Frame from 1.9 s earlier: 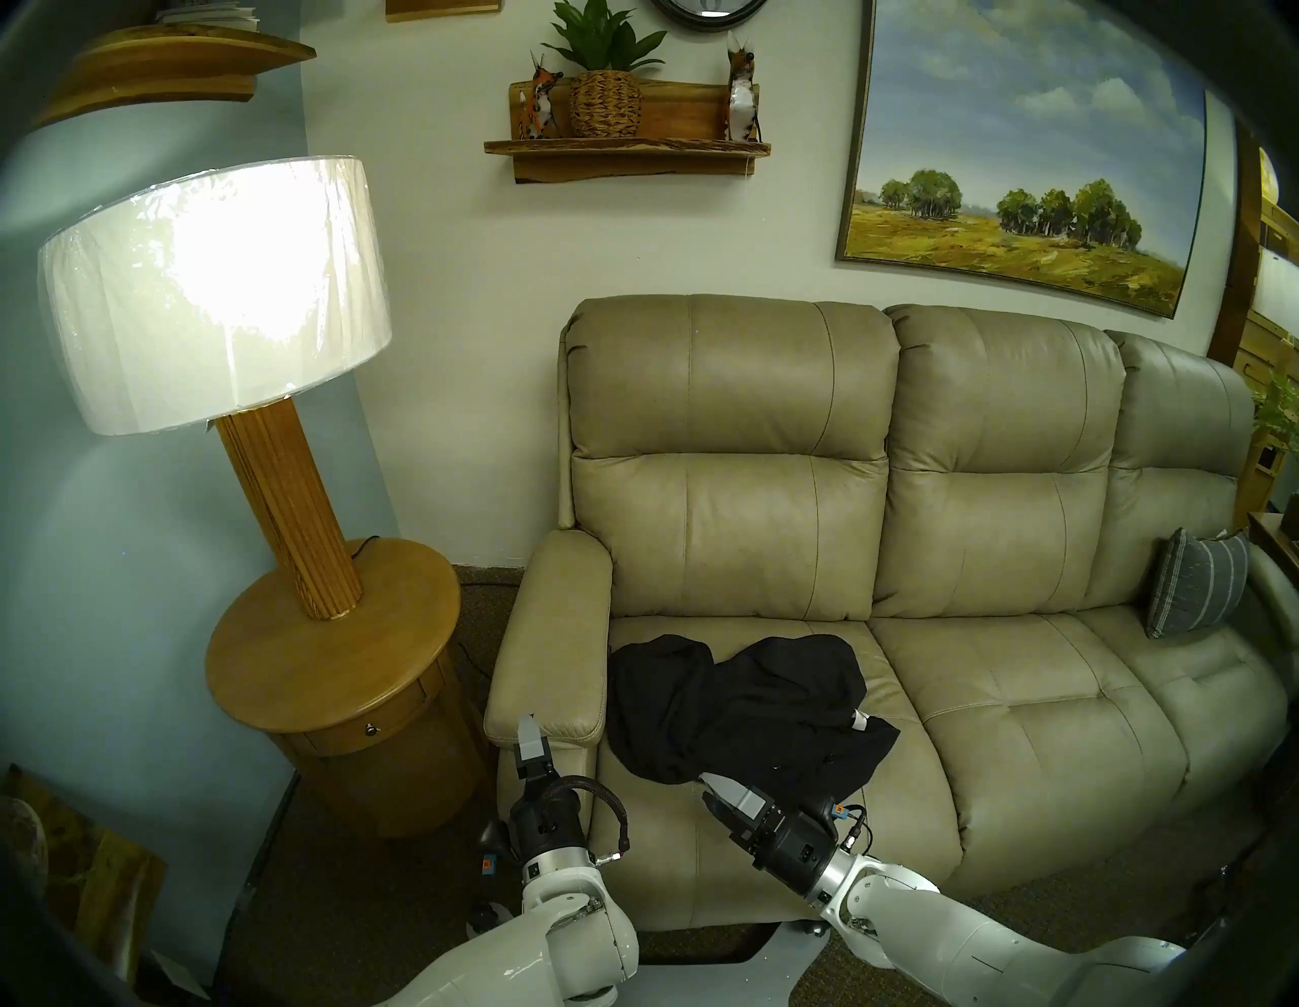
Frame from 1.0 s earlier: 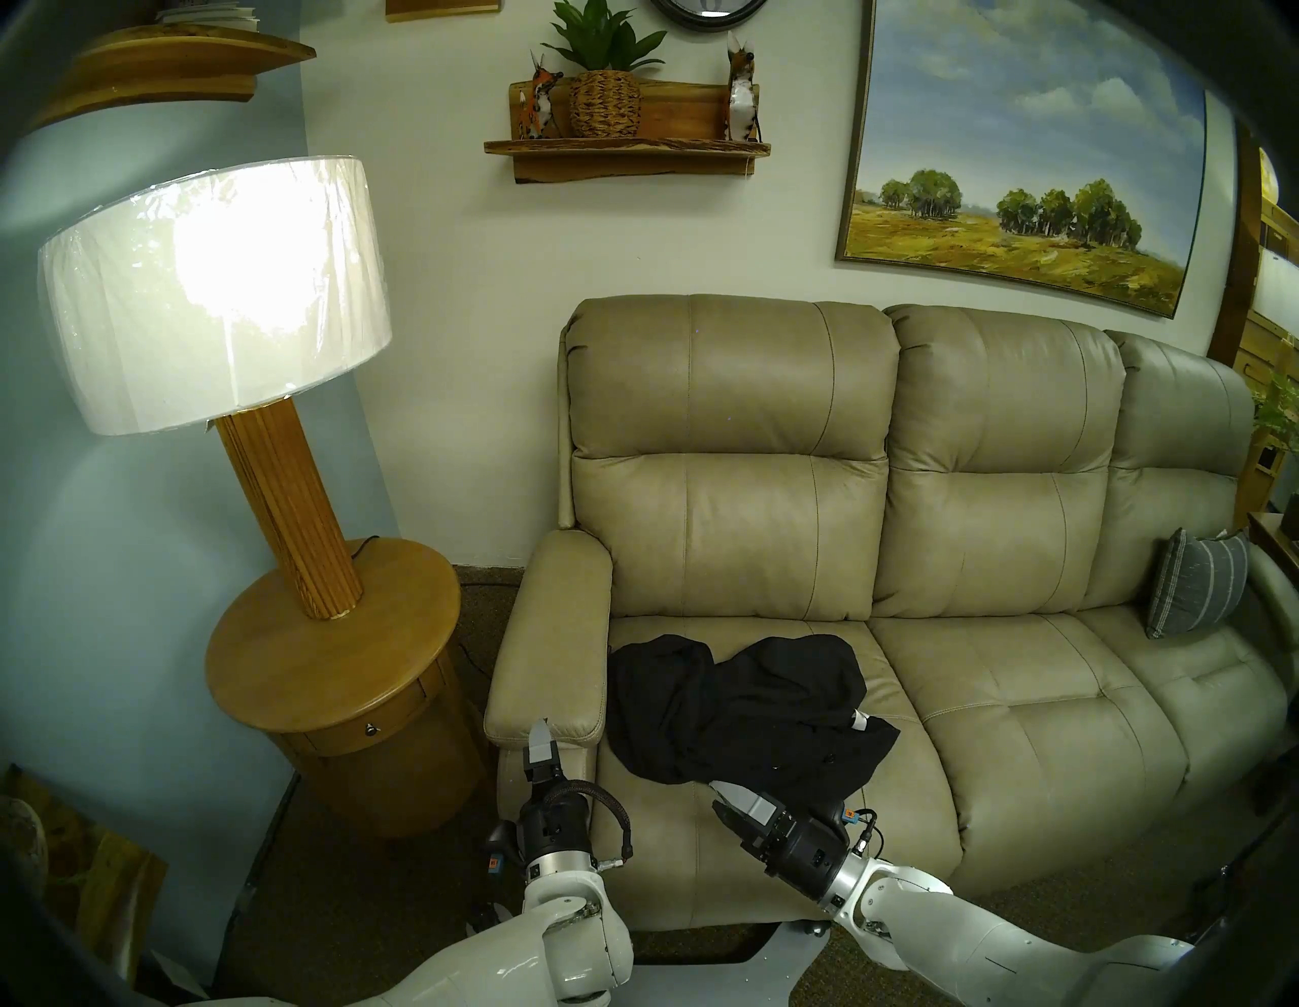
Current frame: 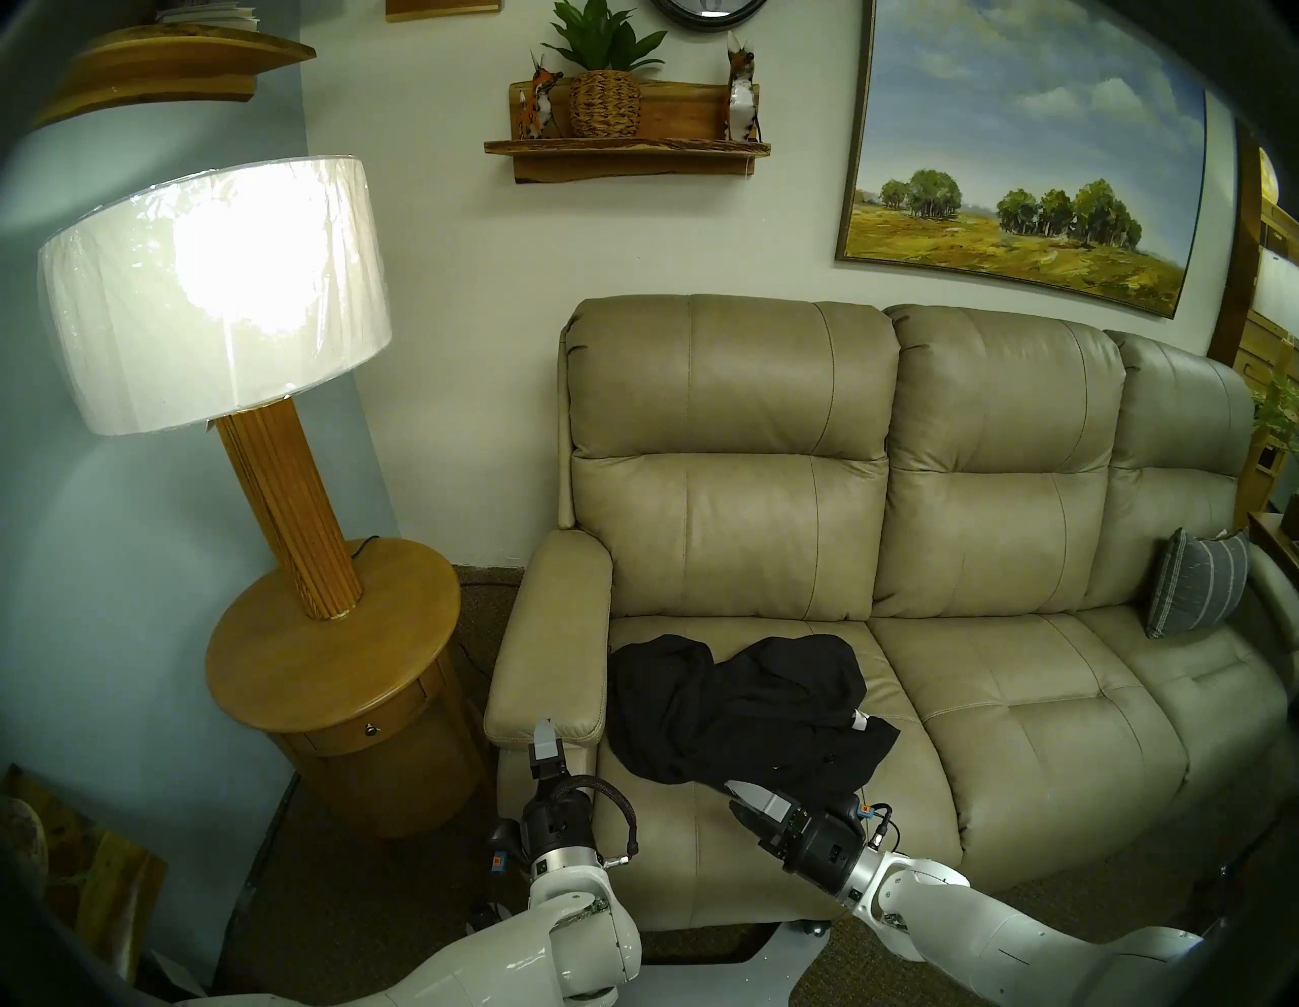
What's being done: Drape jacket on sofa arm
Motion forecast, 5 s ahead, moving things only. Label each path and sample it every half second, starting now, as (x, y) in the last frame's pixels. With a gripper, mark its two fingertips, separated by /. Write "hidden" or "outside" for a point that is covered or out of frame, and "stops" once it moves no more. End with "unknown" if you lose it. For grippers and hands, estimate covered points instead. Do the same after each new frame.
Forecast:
robot's left gripper: (551, 759)/(543, 722) (549, 760)/(544, 722) (588, 779)/(589, 741) (618, 776)/(619, 736) (636, 772)/(634, 729) (638, 765)/(632, 721) (635, 751)/(624, 707) (644, 762)/(631, 720) (652, 769)/(639, 734) (663, 712)/(662, 711) (628, 606)/(627, 604)

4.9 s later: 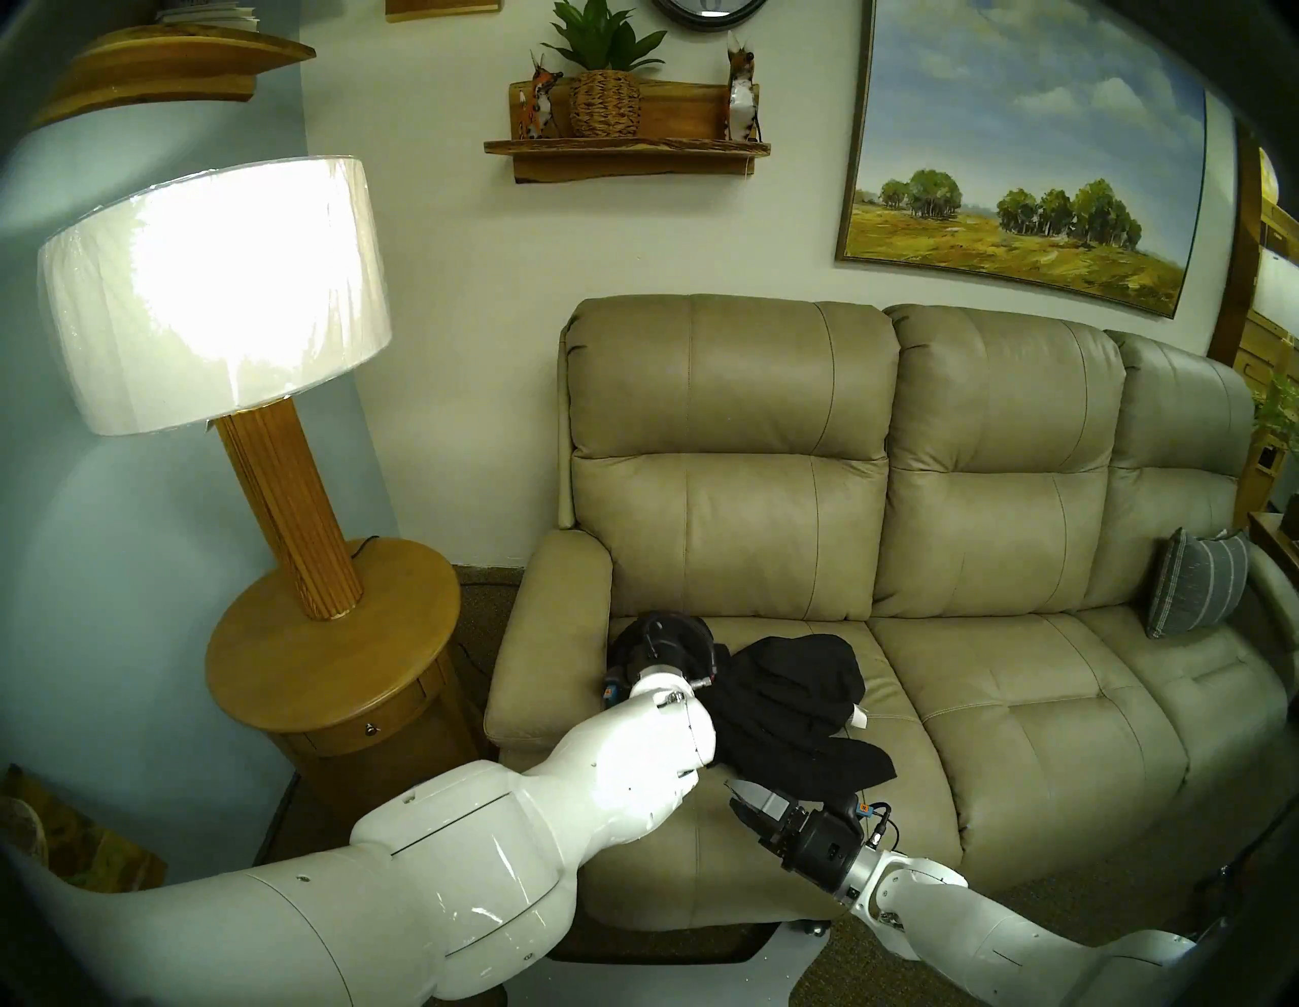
black jacket: (745, 707) (688, 696) (644, 701) (627, 723) (622, 736) (620, 744) (619, 751) (620, 756) (631, 769) stops
robot's left gripper: (656, 628)/(656, 626) (537, 595)/(536, 593) (422, 667)/(422, 666) (371, 751)/(370, 749) (399, 751)/(377, 714) (424, 786)/(405, 747) (429, 795)/(410, 756) (431, 811)/(413, 773) (404, 858)/(389, 819) (380, 866)/(363, 827) (367, 884)/(351, 847)
robot's right gripper: (729, 800)/(726, 782) (729, 800)/(726, 781) (729, 799)/(726, 781) (729, 800)/(726, 781) (729, 800)/(726, 781) (698, 817)/(691, 798) (652, 849)/(635, 828) (626, 856)/(603, 829) (617, 840)/(594, 807) (592, 853)/(566, 822) (580, 828)/(567, 813)

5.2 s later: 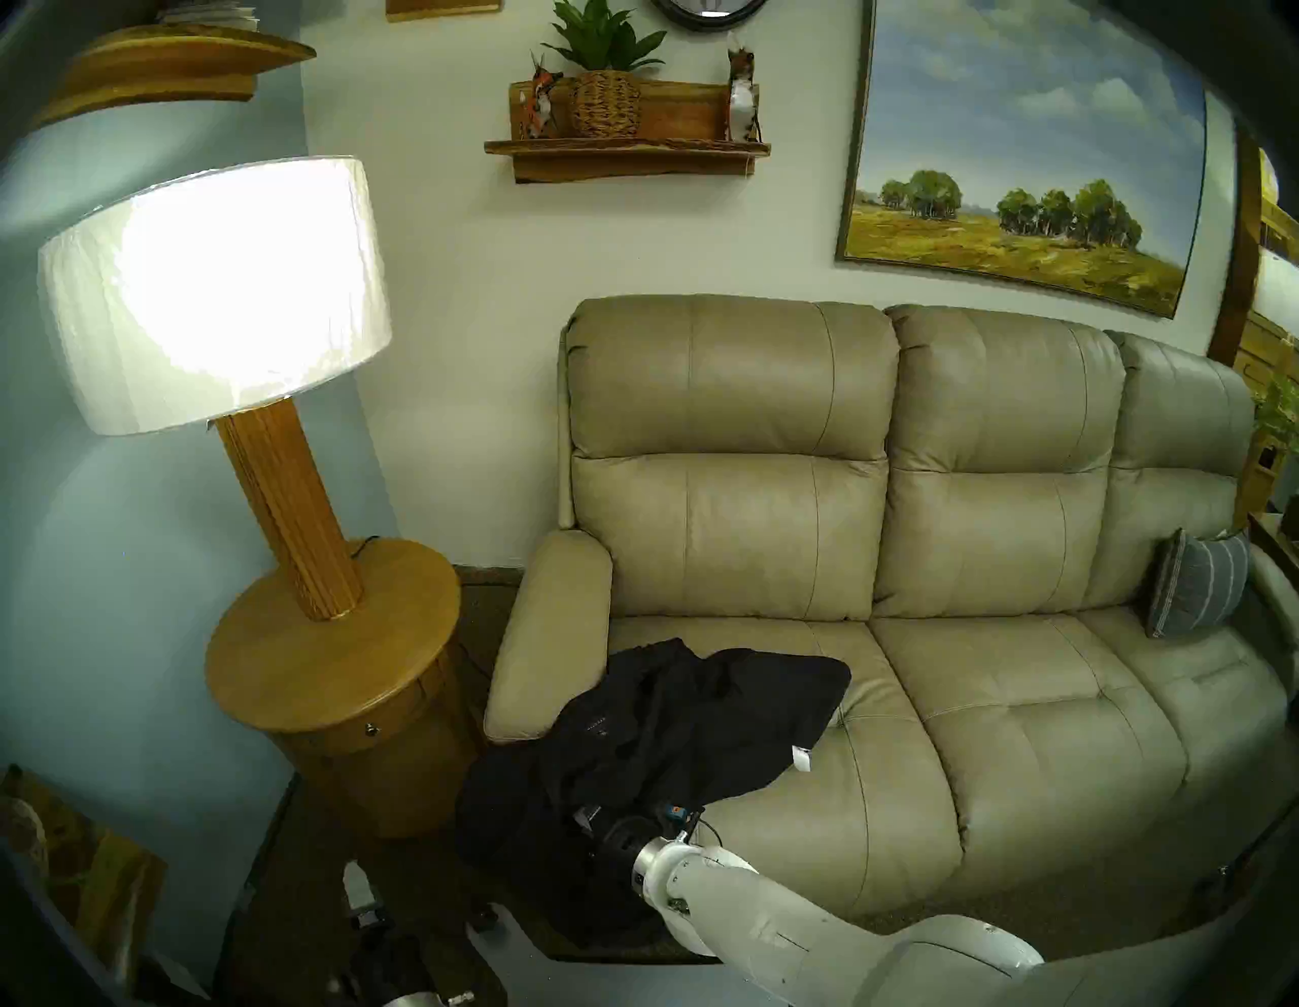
black jacket: (635, 778) (629, 773) (619, 773) (603, 776) (611, 784) (628, 786) (646, 789) stops
robot's left gripper: (365, 902)/(350, 865) (371, 927)/(356, 891) (375, 940)/(359, 905) (373, 952)/(356, 918) (372, 960)/(354, 927) (374, 954)/(355, 923) (390, 941)/(374, 913) (419, 900)/(404, 873) (456, 871)/(442, 842) (484, 866)/(470, 833) (506, 871)/(489, 834)
robot's right gripper: (576, 816)/(570, 809) (520, 749)/(519, 748) (474, 685)/(473, 685) (419, 638)/(417, 638) (424, 633)/(383, 622) (458, 649)/(410, 638) (569, 665)/(531, 649) (690, 699)/(655, 681) (746, 700)/(714, 681) (751, 706)/(722, 687) (738, 722)/(713, 704)

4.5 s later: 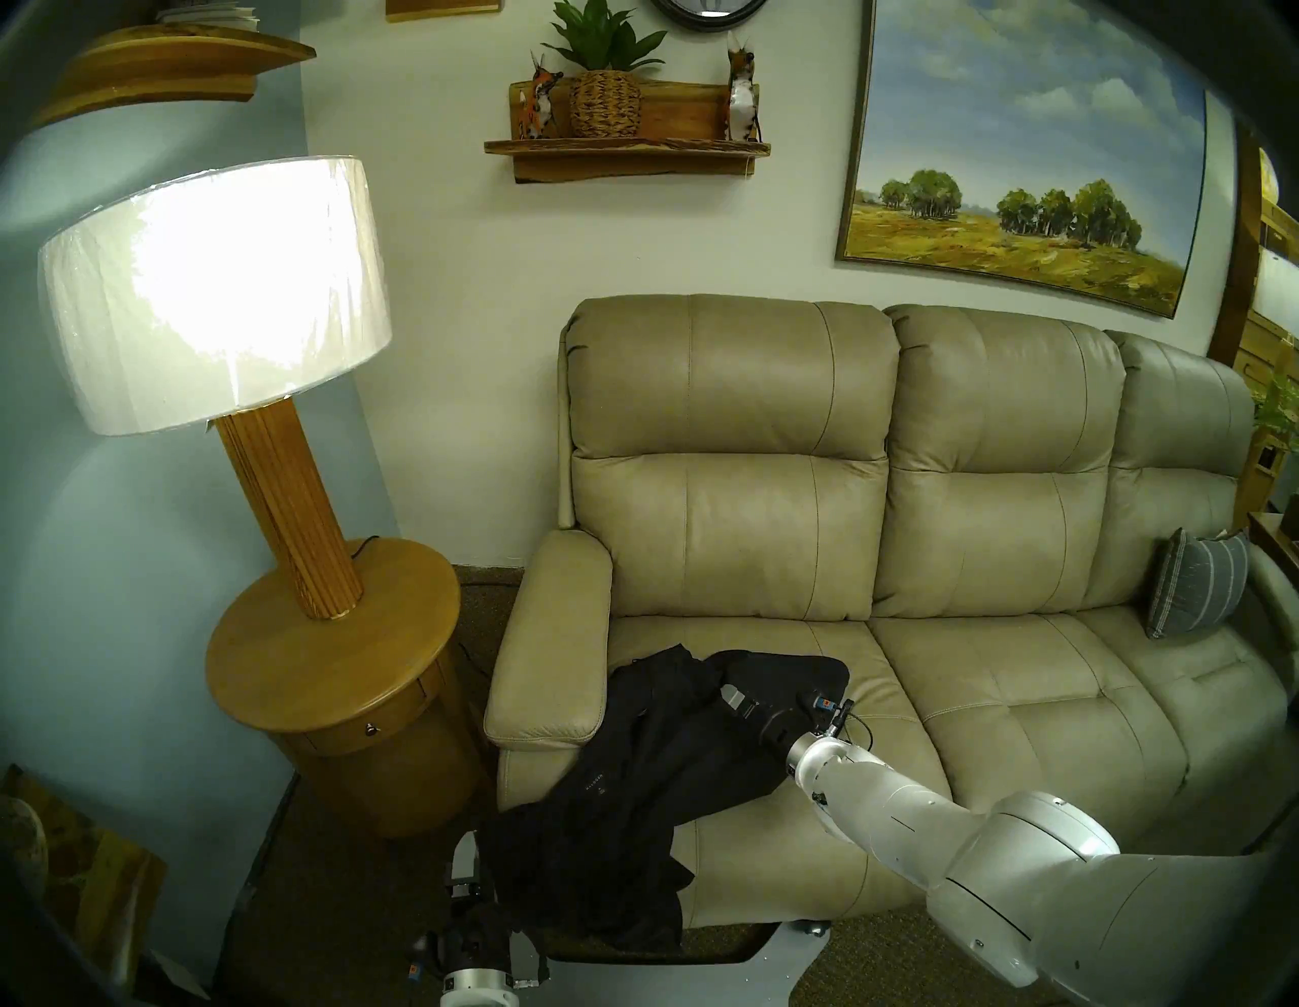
black jacket: (649, 790) (649, 790) (649, 790) (649, 790) (653, 788) (655, 788) (659, 782) (666, 769) (674, 755) (641, 745) (576, 731)
robot's left gripper: (484, 866)/(470, 833) (506, 871)/(489, 834) (542, 863)/(522, 823) (578, 867)/(556, 824) (597, 878)/(574, 833) (605, 884)/(580, 840) (598, 881)/(570, 839) (597, 854)/(593, 848) (644, 744)/(640, 740) (571, 652)/(566, 648) (426, 664)/(421, 661)
robot's right gripper: (751, 706)/(722, 687) (738, 722)/(713, 704) (728, 739)/(706, 721) (723, 745)/(707, 728) (722, 746)/(710, 730) (720, 746)/(714, 731) (719, 746)/(720, 733) (722, 751)/(727, 738) stops

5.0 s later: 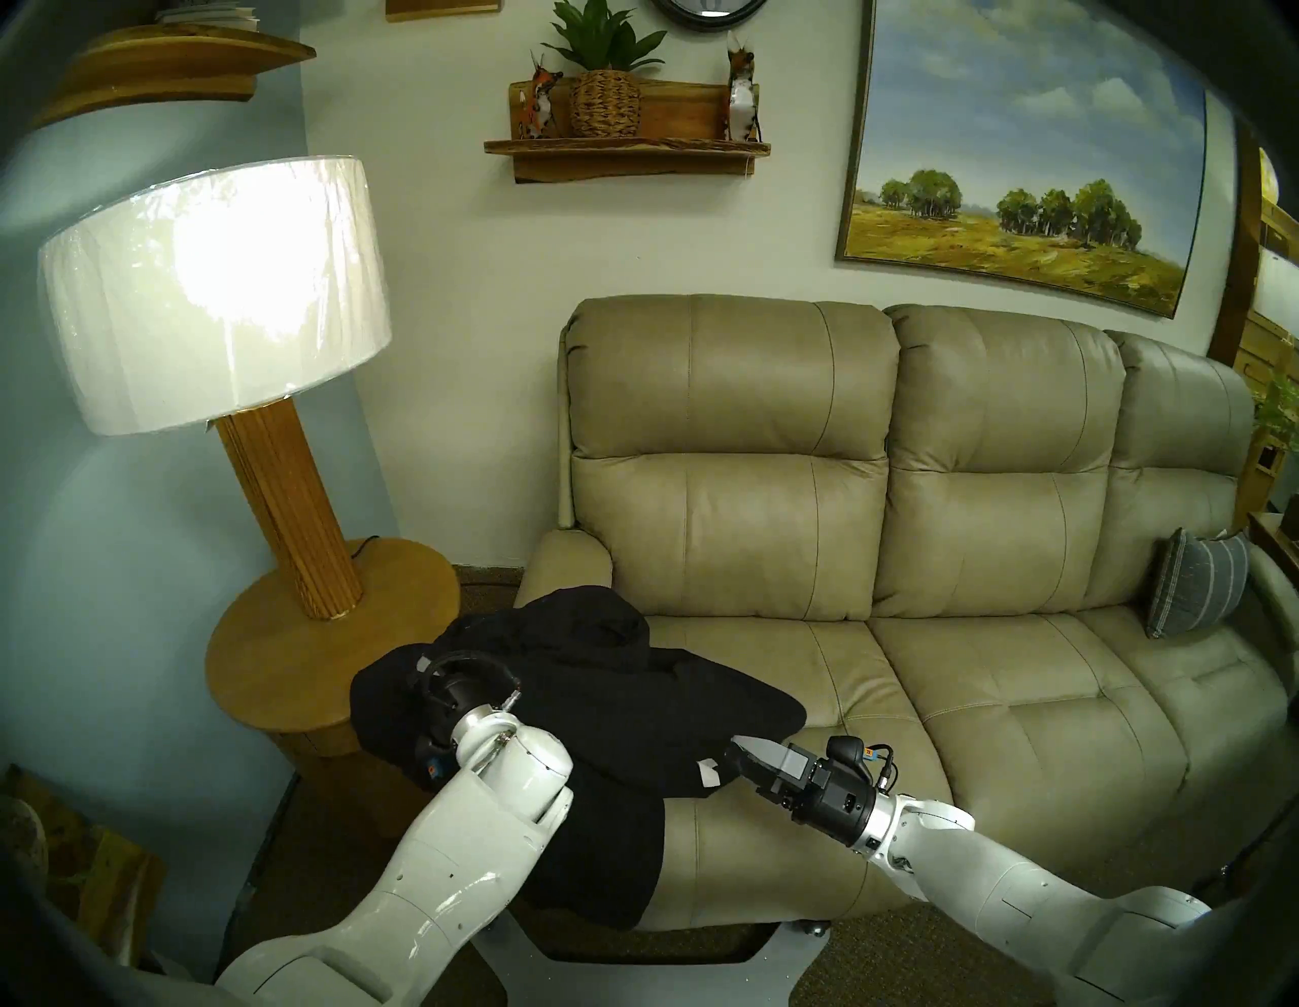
robot's left gripper: (426, 664)/(421, 661) (418, 725)/(411, 719) (419, 719)/(413, 712) (458, 734)/(426, 708) (497, 785)/(465, 755) (496, 845)/(468, 811) (480, 900)/(452, 862) (495, 925)/(465, 887) (540, 929)/(508, 890) (555, 926)/(520, 889) (525, 990)/(488, 953)

